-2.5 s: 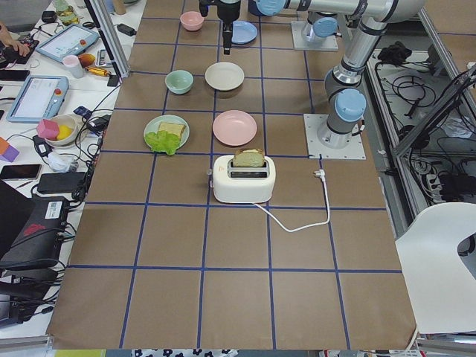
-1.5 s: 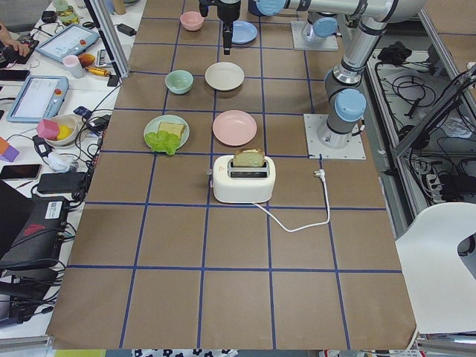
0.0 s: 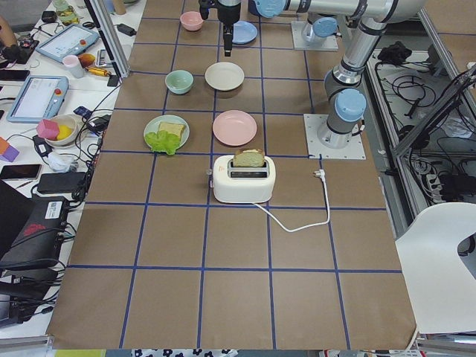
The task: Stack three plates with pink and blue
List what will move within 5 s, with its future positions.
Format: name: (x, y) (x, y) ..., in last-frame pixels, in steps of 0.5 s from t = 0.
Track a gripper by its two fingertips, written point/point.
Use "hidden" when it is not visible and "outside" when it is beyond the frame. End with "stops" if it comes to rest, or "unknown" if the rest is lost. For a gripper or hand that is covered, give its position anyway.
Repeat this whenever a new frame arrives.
pink plate: (234, 128) (234, 128) (234, 128) (234, 128) (234, 128) (234, 127) (228, 111) (221, 95) (219, 80) (221, 74) (224, 74)
robot's left gripper: (228, 57)/(228, 41) (233, 73)/(233, 58) (240, 101)/(240, 86) (240, 111)/(240, 97) (239, 116)/(239, 103) (240, 114)/(240, 111) (230, 108)/(230, 107) (221, 87)/(221, 86) (223, 65)/(223, 64) (229, 59)/(230, 59) (232, 61)/(232, 60)
robot's right gripper: outside outside outside (231, 2)/outside (233, 13)/(232, 6) (233, 20)/(232, 14) (234, 21)/(233, 15) (235, 24)/(235, 19) (236, 25)/(235, 21) stops

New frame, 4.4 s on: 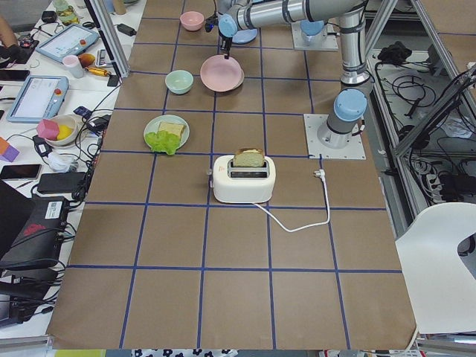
blue plate: (239, 32) (239, 32) (239, 32) (236, 32) (232, 30) (228, 27) (222, 28) (215, 31) (215, 40) (216, 50) (222, 61)
robot's left gripper: (228, 59)/(228, 59) (232, 60)/(232, 60) (232, 62)/(233, 61) (222, 58)/(227, 51) (215, 51)/(218, 39) (224, 52)/(224, 37) (230, 47)/(230, 32) (224, 51)/(223, 35) stops
robot's right gripper: (236, 25)/(236, 22) (237, 25)/(236, 23) (237, 25)/(237, 24) (236, 25)/(236, 24) (233, 21)/(233, 20) (229, 18)/(229, 17) (225, 15)/(225, 15) (218, 21)/(218, 20) (217, 30)/(217, 29) (222, 40)/(222, 40) (227, 49)/(227, 49)

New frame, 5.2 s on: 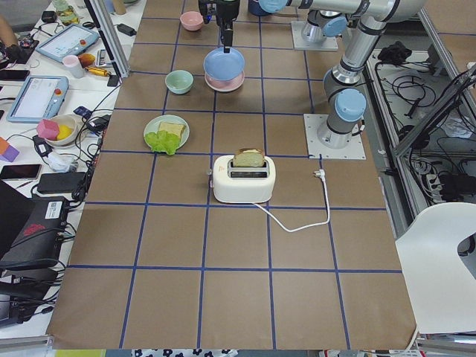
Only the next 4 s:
blue plate: (224, 64) (224, 67) (224, 70) (224, 73) stops
robot's right gripper: (228, 52)/(228, 52) (230, 57)/(230, 56) (229, 59)/(229, 59) (227, 60)/(228, 59) (225, 60)/(226, 54) (216, 50)/(218, 42) (213, 31)/(214, 22) (215, 12)/(216, 4) (220, 2)/outside

